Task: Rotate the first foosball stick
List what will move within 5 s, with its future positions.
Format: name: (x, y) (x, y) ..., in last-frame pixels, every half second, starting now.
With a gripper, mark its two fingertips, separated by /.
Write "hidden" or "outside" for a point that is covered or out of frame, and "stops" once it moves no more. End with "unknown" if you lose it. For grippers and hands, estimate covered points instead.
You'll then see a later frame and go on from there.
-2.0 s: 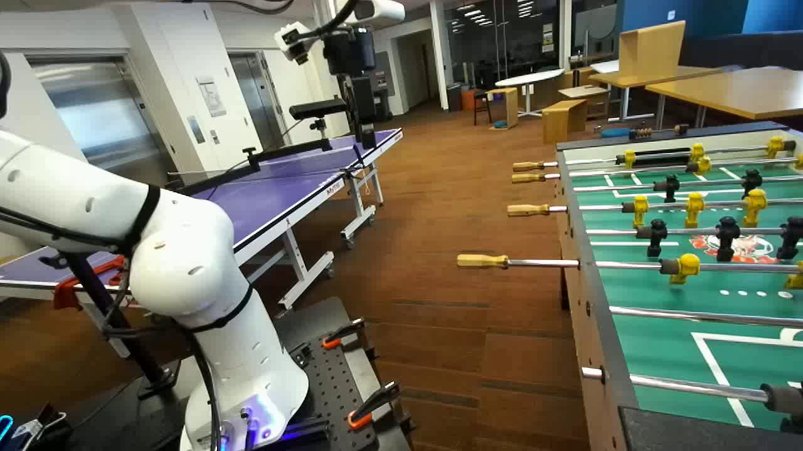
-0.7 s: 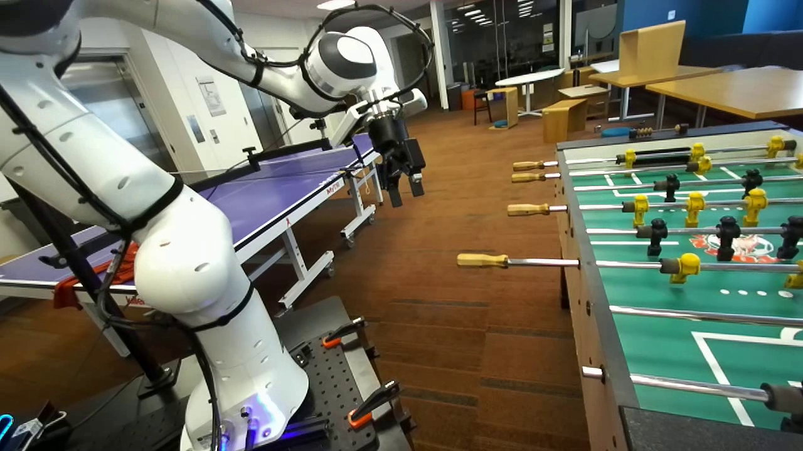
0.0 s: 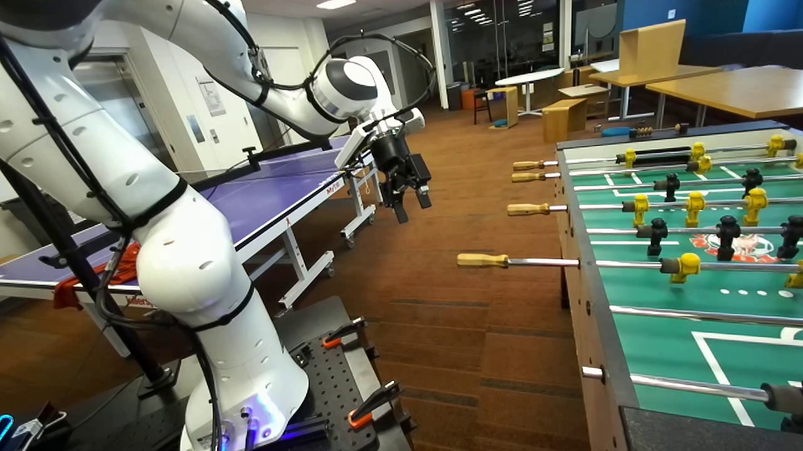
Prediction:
gripper: (427, 208)/(405, 222) (428, 205)/(410, 232) (433, 215)/(424, 248) (433, 219)/(423, 252) (431, 221)/(419, 256) (446, 227)/(431, 256) (453, 235)/(442, 258) (453, 237)/(441, 260) (456, 246)/(447, 268) (463, 245)/(457, 262) (465, 251)/(459, 268)

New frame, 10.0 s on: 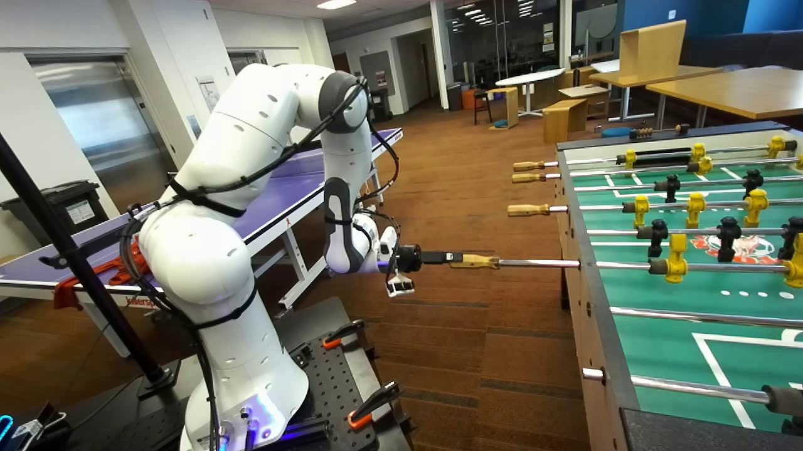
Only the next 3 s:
gripper: (462, 258)/(465, 259) (461, 260)/(464, 260) (447, 266)/(451, 263) (436, 249)/(440, 246) (431, 220)/(432, 218) (434, 193)/(430, 196) (441, 164)/(433, 171)

